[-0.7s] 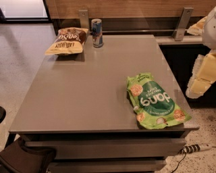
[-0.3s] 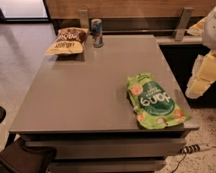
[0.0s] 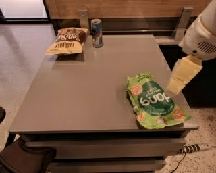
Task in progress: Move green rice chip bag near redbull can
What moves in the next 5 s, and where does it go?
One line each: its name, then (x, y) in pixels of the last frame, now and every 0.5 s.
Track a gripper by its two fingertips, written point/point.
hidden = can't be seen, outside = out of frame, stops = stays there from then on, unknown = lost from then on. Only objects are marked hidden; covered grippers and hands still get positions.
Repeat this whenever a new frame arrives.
green rice chip bag: (155, 102) (155, 102) (155, 104) (154, 106) (154, 105) (154, 100) (154, 86) (158, 41) (151, 22) (141, 14) (138, 14)
robot gripper: (168, 95)/(180, 45) (142, 104)/(160, 63) (131, 109)/(151, 78) (129, 111)/(147, 87) (132, 109)/(144, 92) (134, 104)/(142, 91) (135, 91)/(142, 80) (138, 48)/(145, 37) (133, 27)/(140, 18) (126, 16)/(133, 8) (124, 15)/(131, 8)

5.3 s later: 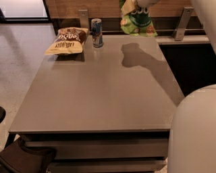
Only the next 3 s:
green rice chip bag: (137, 15) (121, 28) (114, 37) (121, 41) (127, 43) (126, 43) (125, 44)
robot gripper: (123, 16)/(130, 9) (109, 29)/(116, 22) (103, 37)/(110, 31) (111, 40)/(118, 34) (118, 41)/(124, 35) (116, 42)/(125, 35) (114, 44)/(127, 34)

